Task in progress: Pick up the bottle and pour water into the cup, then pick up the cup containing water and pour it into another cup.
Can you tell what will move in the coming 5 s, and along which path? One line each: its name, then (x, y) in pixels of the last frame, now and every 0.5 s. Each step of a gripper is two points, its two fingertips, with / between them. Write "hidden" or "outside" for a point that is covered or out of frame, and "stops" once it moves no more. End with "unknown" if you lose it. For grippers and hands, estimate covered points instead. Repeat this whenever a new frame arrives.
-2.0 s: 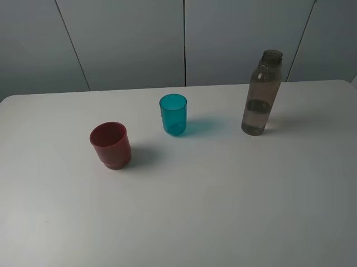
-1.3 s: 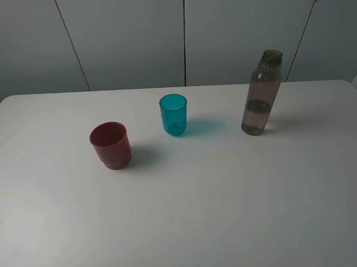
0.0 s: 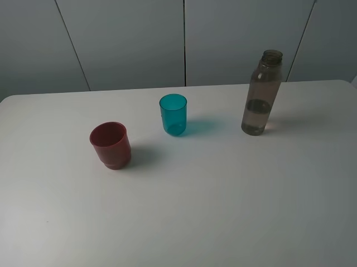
black robot gripper: outside outside outside outside (281, 100)/(286, 93) (264, 120)/(273, 114) (256, 127)/(272, 122) (247, 124)/(271, 120) (242, 116)/(268, 112) (240, 112)/(267, 108) (238, 108)/(266, 105)

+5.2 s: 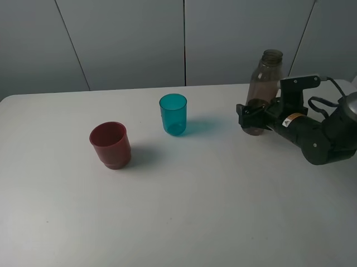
smoky transparent bottle: (262, 93) (262, 93) (262, 93) (262, 93) (252, 86) (228, 59) (209, 61) (209, 70) (210, 71) (213, 71) (215, 71)
black robot gripper: (237, 107)/(266, 103) (237, 103)/(267, 100) (240, 101)/(267, 99) (241, 100)/(266, 99) (232, 94)/(258, 92) (211, 73)/(236, 67) (200, 77)/(221, 62) (206, 86)/(218, 62) (211, 90)/(218, 59) (214, 93)/(217, 56) (218, 93)/(216, 56)

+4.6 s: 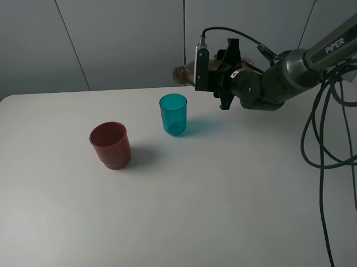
smoky transparent bottle: (213, 71) (215, 71) (215, 70) (215, 69) (215, 68) (213, 61) (212, 58) (212, 57) (210, 56) stops
black robot gripper: (215, 93)/(217, 56) (219, 92)/(216, 56) (220, 91)/(215, 55) (222, 89)/(214, 53) (222, 88)/(212, 52) (220, 81)/(210, 47) (220, 77)/(208, 43) (220, 76)/(207, 43) (219, 75)/(204, 43) (218, 74)/(201, 43) (216, 73)/(206, 40)

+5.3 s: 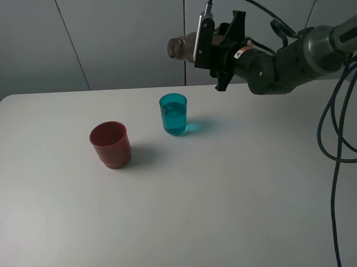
smoky transparent bottle: (209, 47) (235, 54) (252, 73) (251, 77) (254, 80) stops
black robot gripper: (213, 71)/(217, 32) (219, 68)/(244, 61) (234, 80)/(259, 80) (232, 84)/(258, 82) (230, 87)/(261, 84) (233, 91)/(265, 87) (231, 124)/(262, 111) (205, 145)/(233, 122) (180, 137)/(207, 114) (168, 131)/(196, 110) (167, 130)/(195, 110)

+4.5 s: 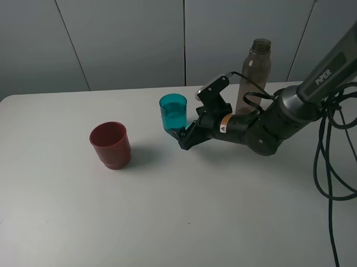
teal transparent cup: (173, 115) (173, 115) (173, 115) (173, 115) (173, 115) (173, 115) (173, 115) (173, 114) (172, 112) (155, 88) (133, 71)
black robot gripper: (168, 131)/(196, 110) (168, 130)/(195, 110) (167, 130)/(194, 110) (164, 131)/(191, 110) (158, 129)/(185, 109) (154, 126)/(181, 106) (152, 123)/(180, 103) (153, 121)/(179, 104) (156, 119)/(178, 105) (138, 98)/(161, 83) (116, 84)/(140, 68)

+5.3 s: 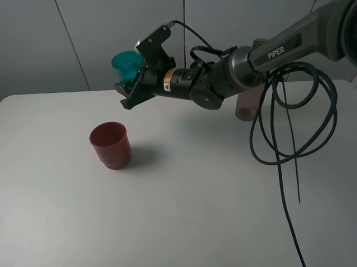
teal transparent cup: (130, 71) (123, 80) (117, 83) (112, 86) (108, 89) (108, 89) (107, 88) (105, 89) (104, 92) (109, 86) (121, 68)
black robot gripper: (114, 86)/(138, 68) (109, 94)/(129, 74) (108, 98)/(121, 73) (106, 101)/(114, 72) (109, 104)/(103, 70) (113, 104)/(100, 69) (114, 102)/(97, 66) (115, 100)/(92, 69) (116, 99)/(88, 73) (117, 94)/(98, 71) (117, 82)/(122, 60)

